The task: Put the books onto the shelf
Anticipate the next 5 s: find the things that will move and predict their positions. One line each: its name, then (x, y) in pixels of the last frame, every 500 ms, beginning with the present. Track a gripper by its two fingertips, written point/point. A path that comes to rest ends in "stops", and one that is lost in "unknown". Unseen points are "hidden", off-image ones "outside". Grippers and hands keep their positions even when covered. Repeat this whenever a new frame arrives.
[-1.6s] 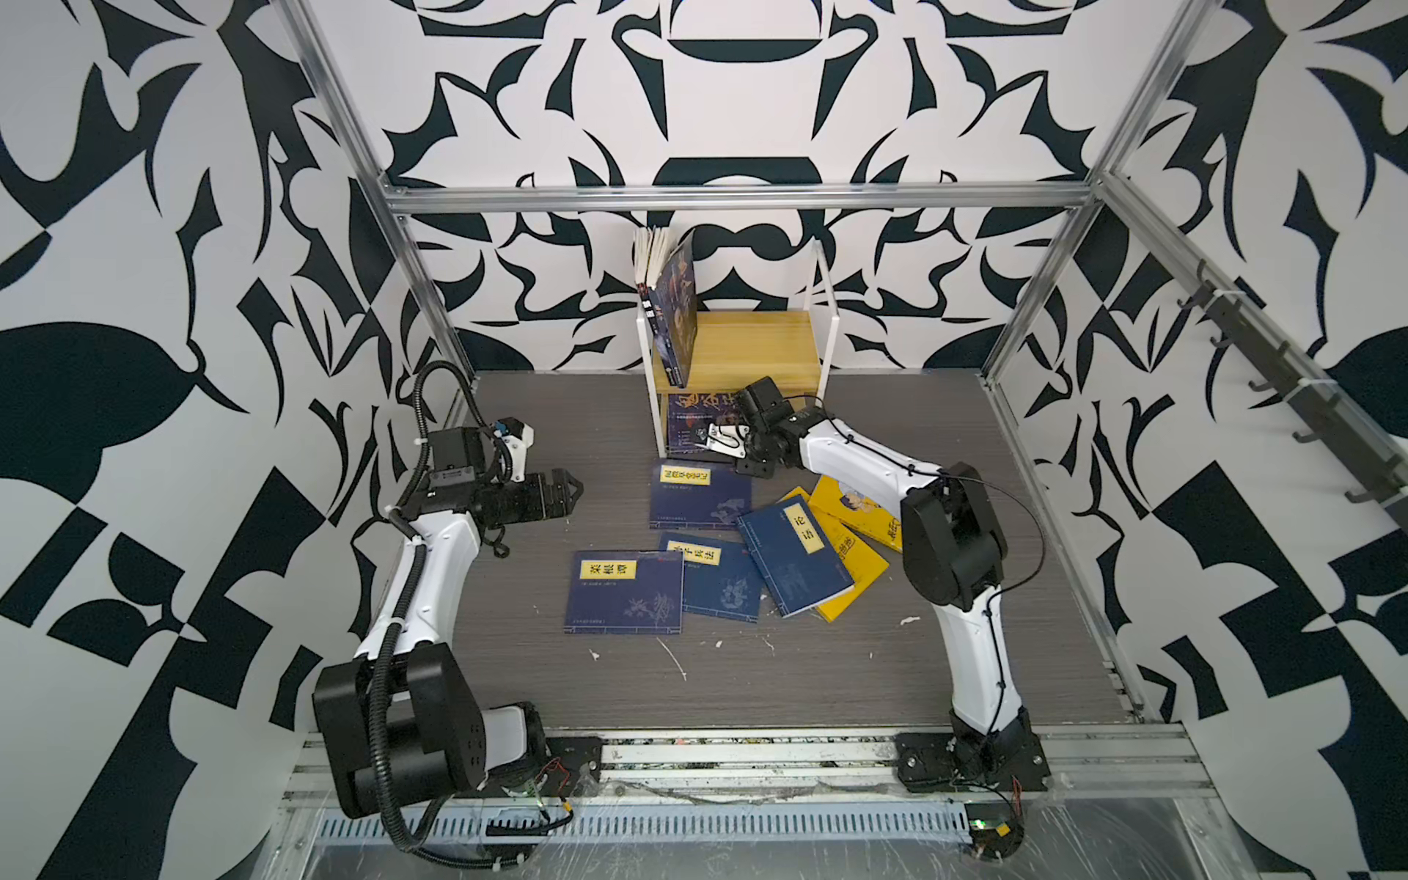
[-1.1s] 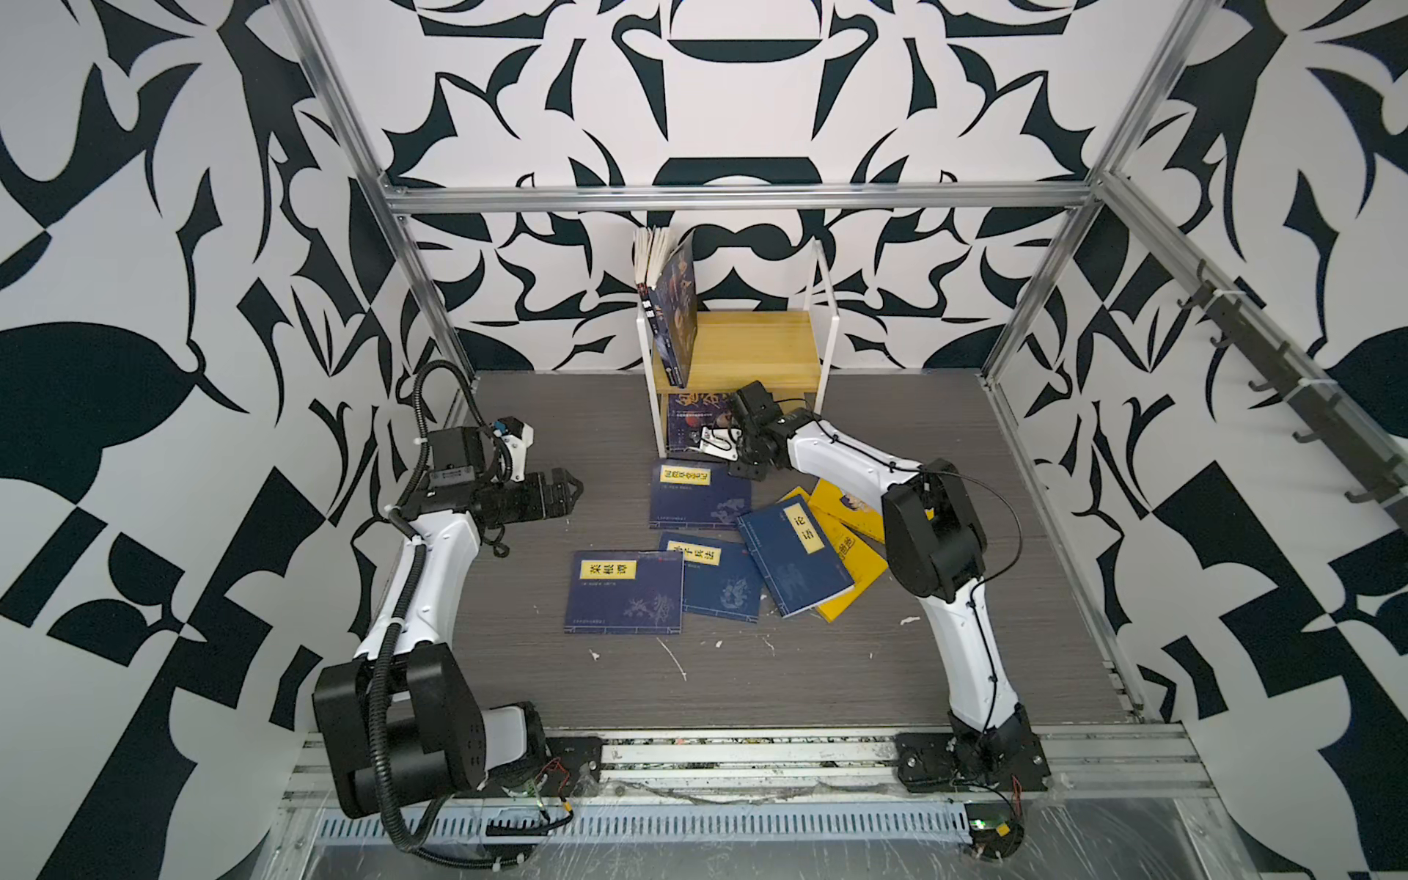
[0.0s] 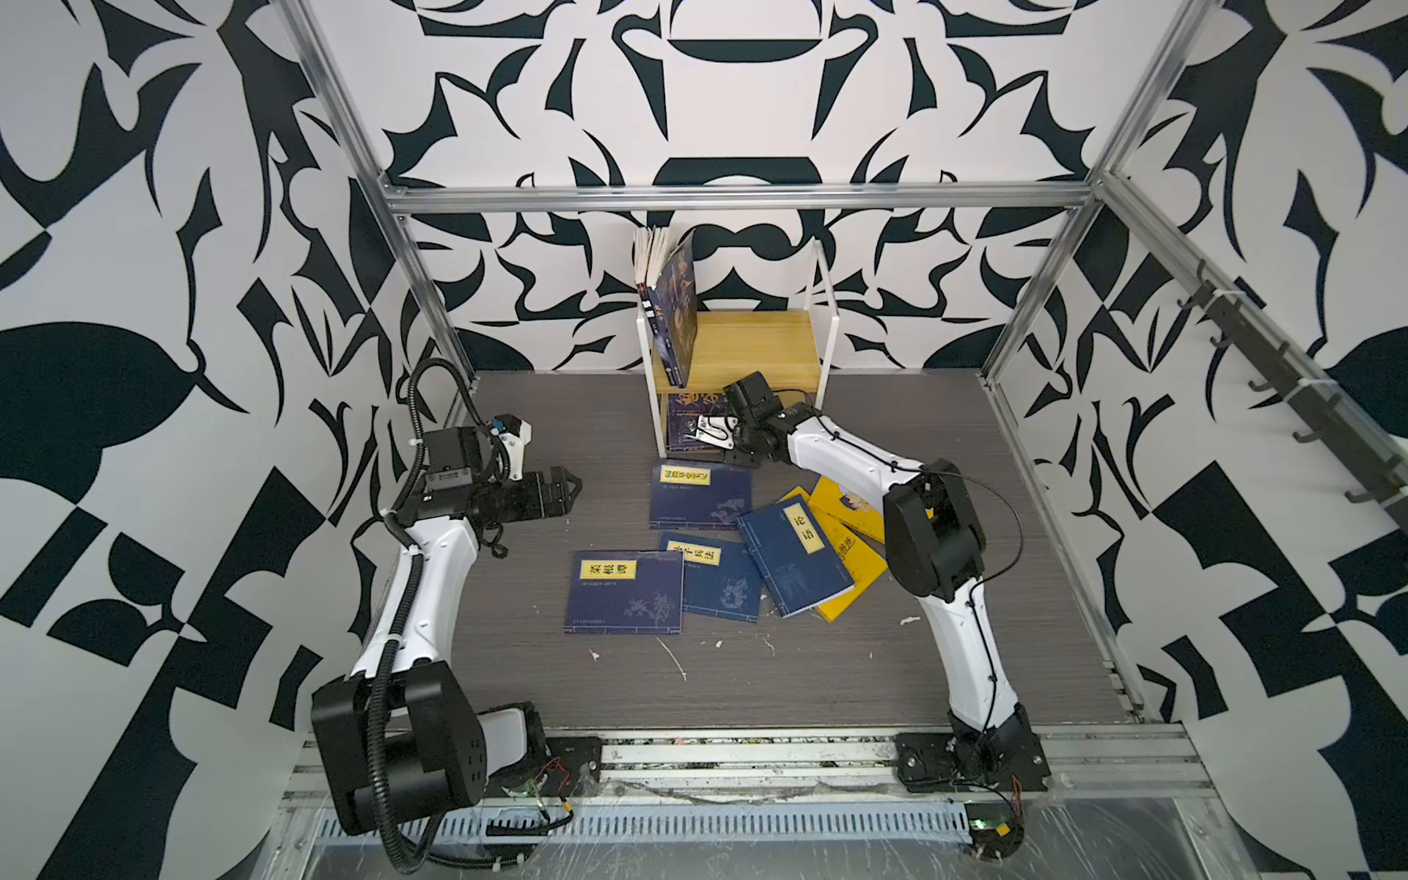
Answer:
robot's left gripper: (529, 491)/(578, 485) (528, 491)/(578, 485) (528, 491)/(578, 485) (532, 490)/(581, 485) (590, 496)/(633, 496) (685, 494)/(725, 512) (712, 514)/(747, 502) (723, 518)/(747, 499) (730, 522)/(745, 508) (742, 518)/(745, 515) (741, 510)/(743, 508)
robot's right gripper: (727, 445)/(729, 433) (717, 446)/(719, 435) (713, 444)/(715, 435) (724, 453)/(733, 430) (758, 495)/(789, 472) (801, 521)/(833, 521) (828, 565)/(852, 570) (823, 574)/(845, 579) (816, 568)/(835, 573) (806, 563)/(825, 567) (791, 558)/(830, 565)

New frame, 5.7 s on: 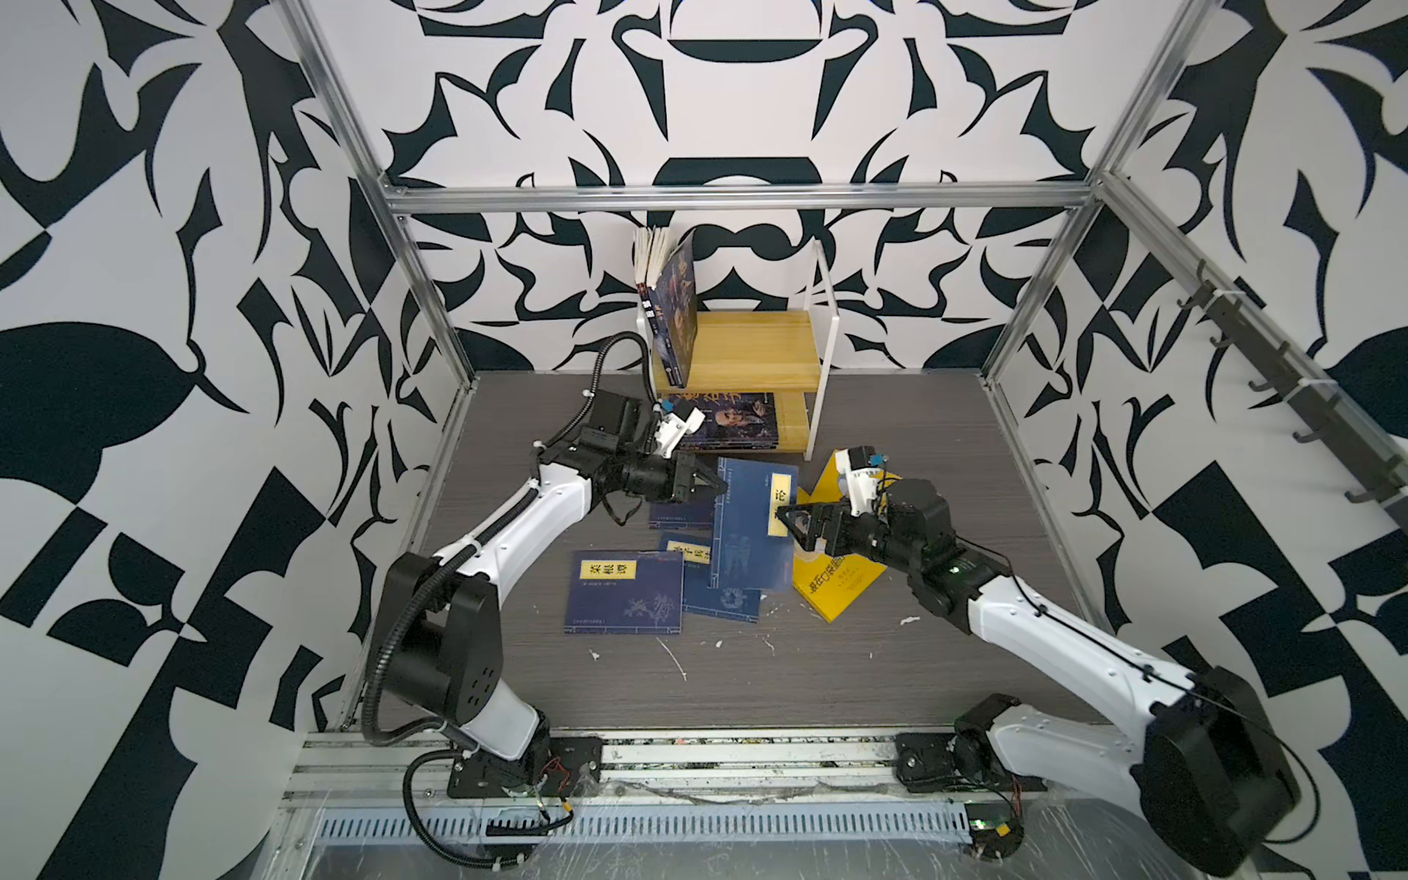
blue book with yellow label: (752, 524) (737, 510) (721, 528) (706, 545) (689, 558) (681, 551) (682, 520) (675, 493) (685, 486) stops
robot's left gripper: (721, 487)/(723, 487) (704, 475)/(706, 475) (666, 464)/(681, 465) (620, 472)/(645, 491) (640, 505)/(654, 537) (646, 519)/(646, 519) (637, 495)/(638, 495) (631, 479)/(632, 478) stops
robot's right gripper: (781, 510)/(814, 508) (743, 515)/(761, 510) (743, 530)/(744, 529) (739, 558)/(740, 557) (707, 556)/(707, 555) (699, 549)/(699, 548) (713, 559)/(727, 498) (686, 548)/(706, 491) (680, 545)/(700, 493) (663, 567)/(680, 514) (686, 503)/(691, 492)

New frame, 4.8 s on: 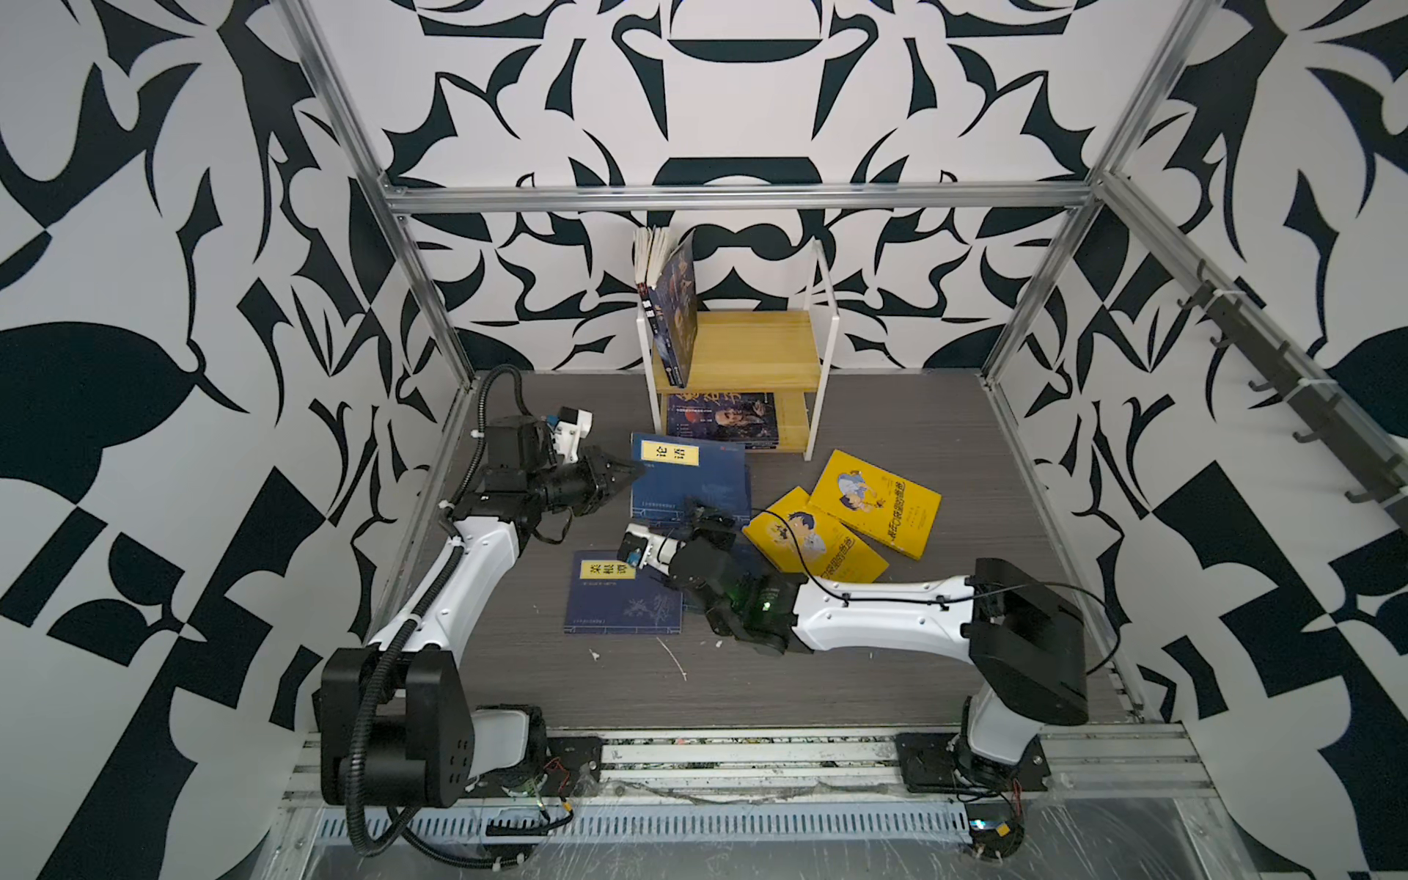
blue book with yellow label: (691, 482) (691, 491) (744, 473) (728, 431) (724, 431) (723, 428) (722, 425) stops
robot's left gripper: (640, 470)/(641, 469) (623, 475)/(636, 462) (563, 462)/(605, 457) (528, 459)/(585, 460) stops
robot's right gripper: (674, 535)/(691, 496) (698, 502)/(699, 500) (752, 476)/(753, 475) (737, 430)/(737, 429) (728, 438)/(728, 437) (723, 455)/(725, 442) (719, 436)/(719, 432) (717, 463)/(719, 448) (718, 455)/(721, 438) (722, 448)/(725, 428) (721, 445)/(725, 427)

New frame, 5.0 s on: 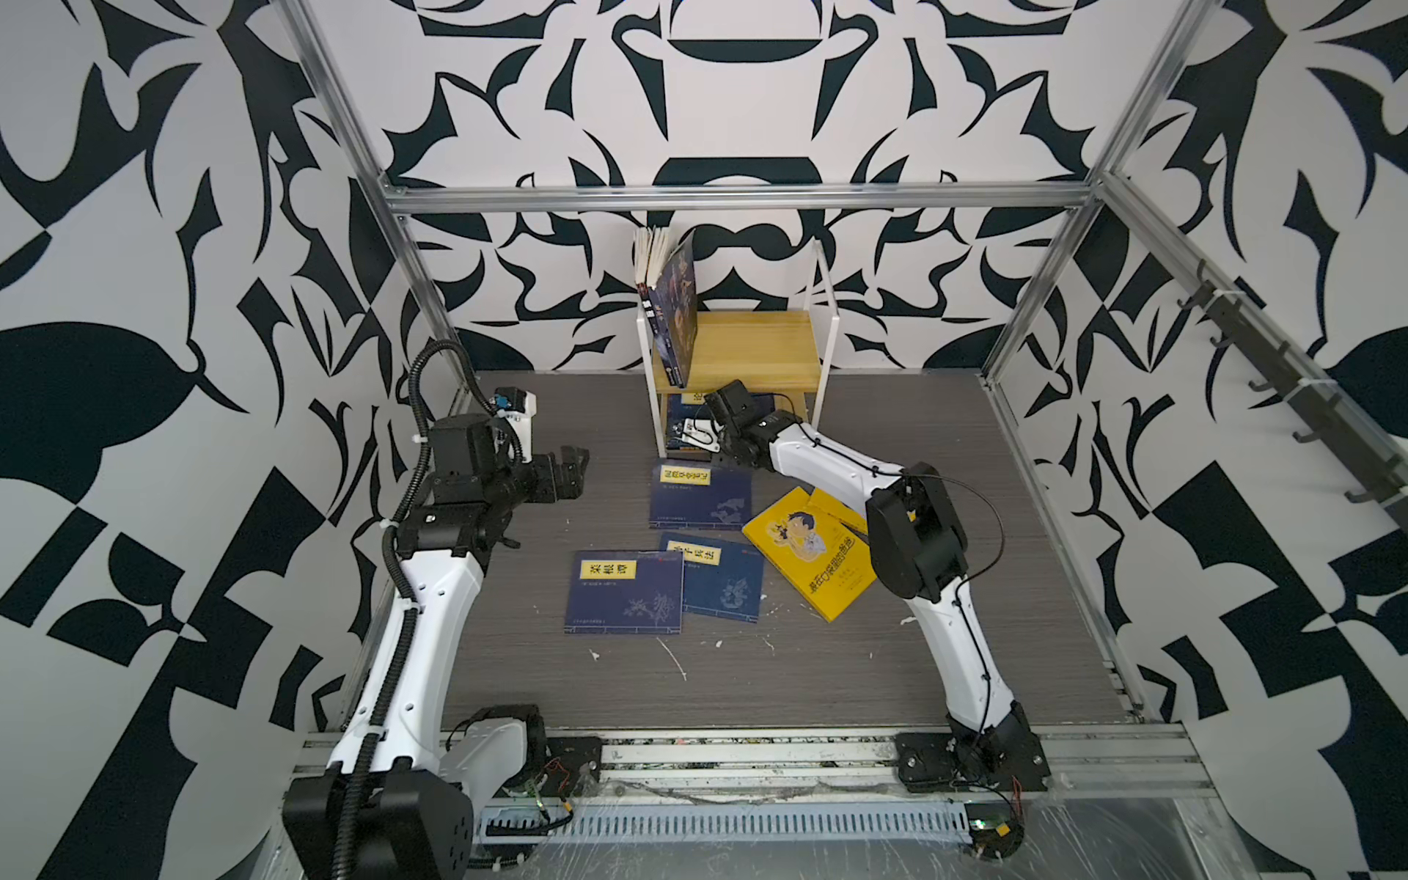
robot's right gripper: (721, 445)/(725, 427) (741, 448)/(748, 418) (759, 442)/(767, 415) (754, 444)/(763, 414) (755, 453)/(763, 421) (757, 446)/(763, 422) (756, 442)/(762, 420) (722, 446)/(731, 416) (710, 449)/(720, 421) (709, 441)/(720, 414) (728, 451)/(749, 422)

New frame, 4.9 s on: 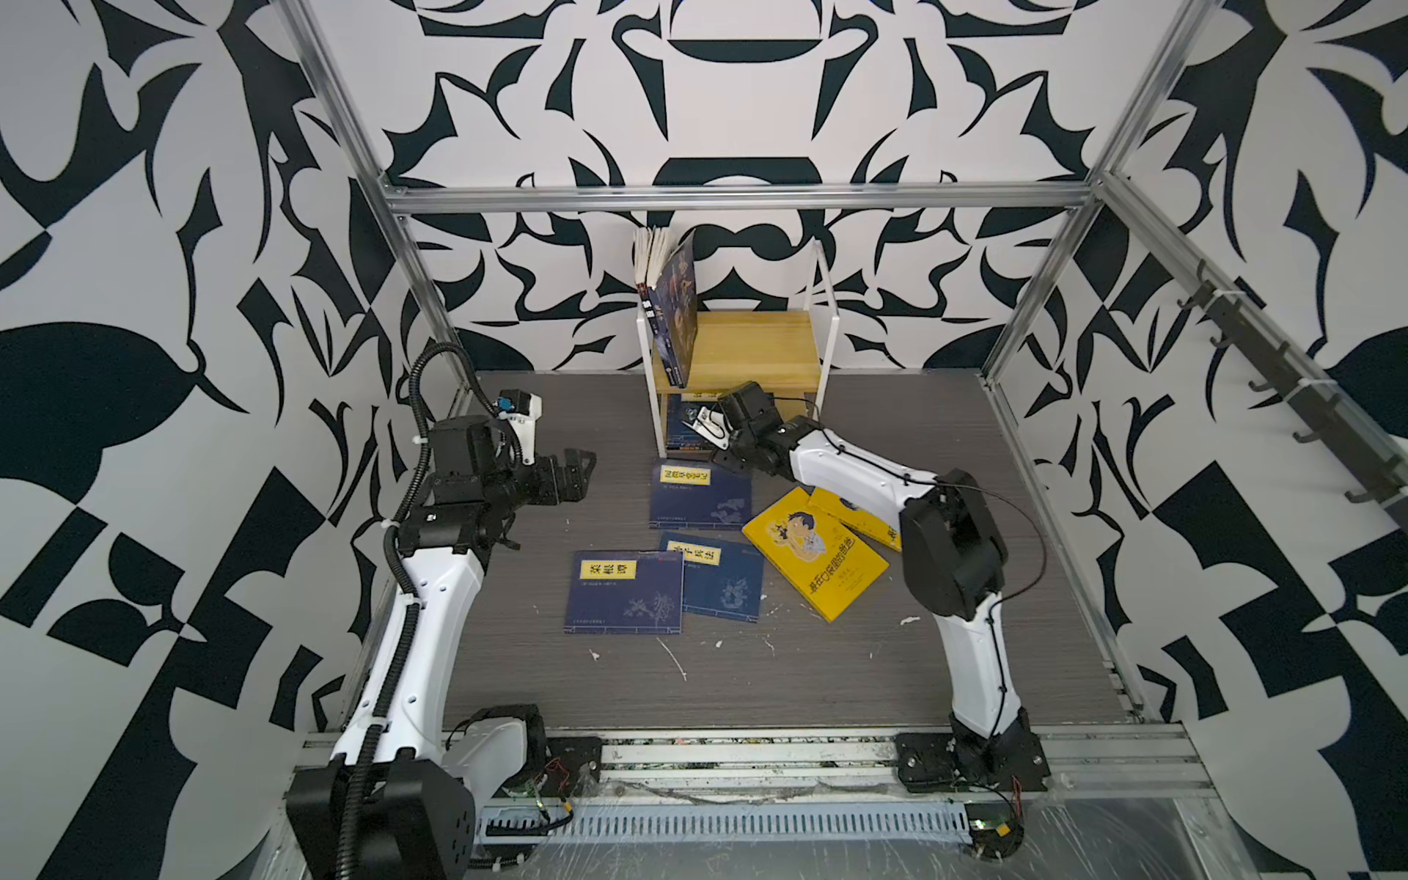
robot's left gripper: (537, 456)/(591, 457) (572, 461)/(619, 460) (674, 462)/(717, 458) (733, 499)/(774, 480) (781, 510)/(809, 489) (794, 503)/(816, 481) (806, 499)/(820, 481) (808, 498)/(821, 482) (809, 496)/(819, 483) (802, 511)/(817, 490) (806, 517)/(821, 498)
robot's right gripper: (718, 452)/(734, 423) (772, 475)/(806, 455) (884, 498)/(917, 499) (926, 516)/(954, 526) (931, 516)/(958, 532) (925, 495)/(952, 513) (913, 506)/(935, 520) (909, 507)/(930, 519) (908, 506)/(929, 517) (900, 505)/(922, 515) (896, 506)/(917, 515)

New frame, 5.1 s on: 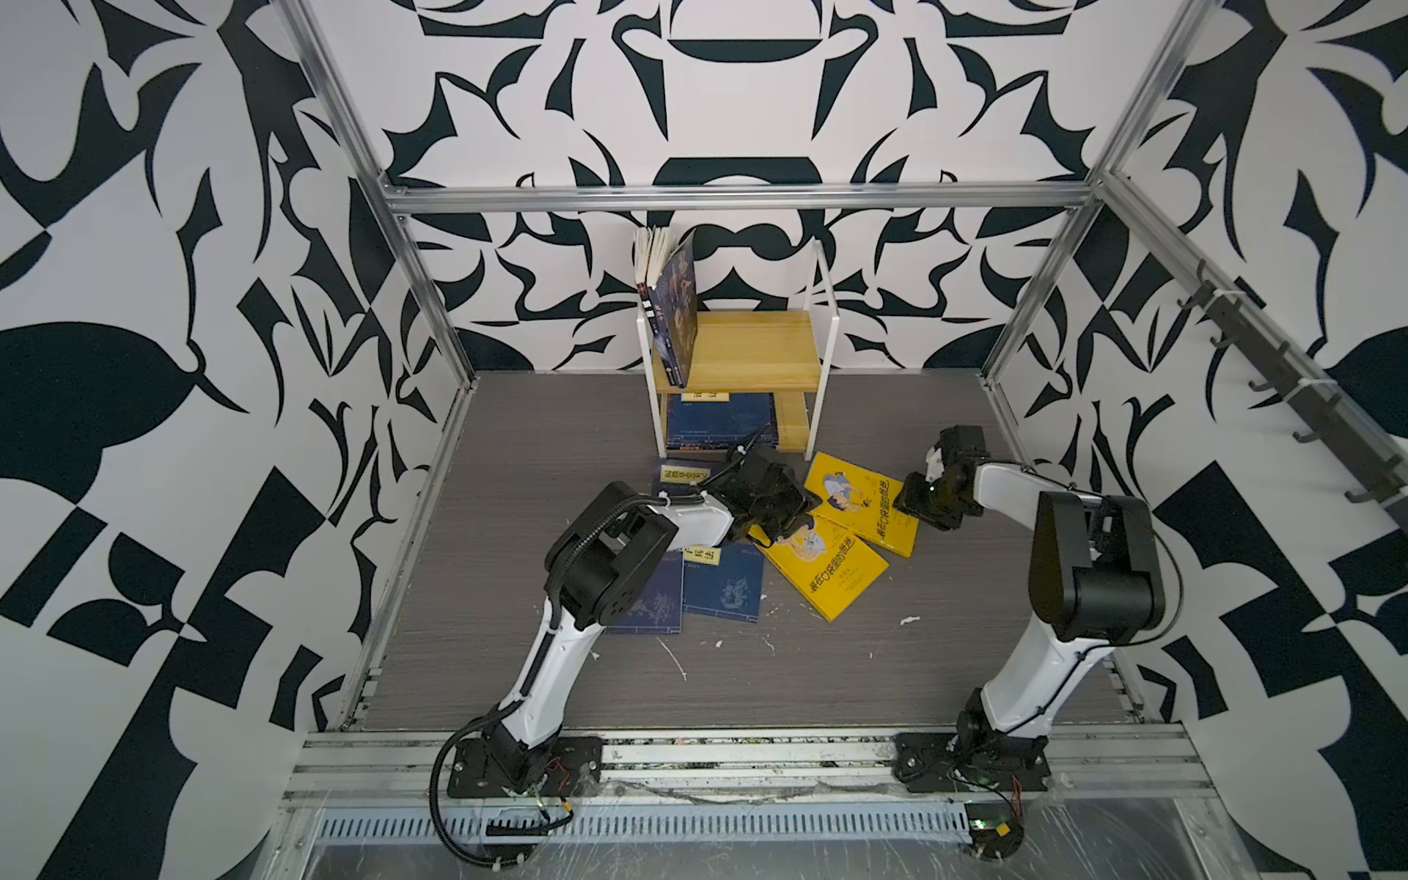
yellow book: (860, 504) (858, 502) (864, 511) (865, 514) (866, 515) (867, 517) (859, 511) (869, 480) (865, 469) (826, 466) (801, 458)
robot's left gripper: (806, 512)/(817, 498) (807, 502)/(809, 499) (813, 502)/(815, 499) (825, 503)/(827, 499) (824, 506)/(826, 503) (823, 507)/(825, 504) (812, 504)/(831, 479) (731, 485)/(769, 462) (669, 472)/(717, 476) (587, 455)/(638, 466) (556, 477)/(605, 483)
robot's right gripper: (896, 506)/(917, 516) (892, 508)/(917, 519) (926, 504)/(969, 517) (864, 533)/(904, 516) (852, 551)/(883, 529) (863, 543)/(871, 535) (876, 524)/(877, 524) (896, 498)/(896, 497) (893, 486)/(894, 486) (857, 486)/(857, 486) (815, 448)/(816, 447)

